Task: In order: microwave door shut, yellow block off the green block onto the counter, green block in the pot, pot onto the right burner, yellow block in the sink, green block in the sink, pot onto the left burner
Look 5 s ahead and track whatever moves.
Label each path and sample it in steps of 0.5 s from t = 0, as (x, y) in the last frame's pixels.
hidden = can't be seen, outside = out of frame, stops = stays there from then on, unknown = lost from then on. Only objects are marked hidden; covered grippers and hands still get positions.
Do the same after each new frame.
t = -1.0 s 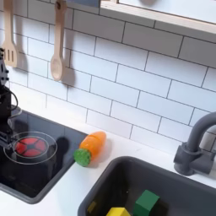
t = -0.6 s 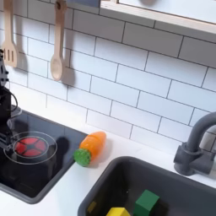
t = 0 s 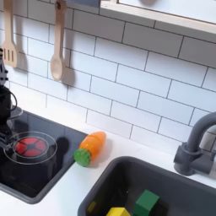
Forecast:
small silver pot: (4, 111) (4, 110) (2, 109) (1, 108) stops

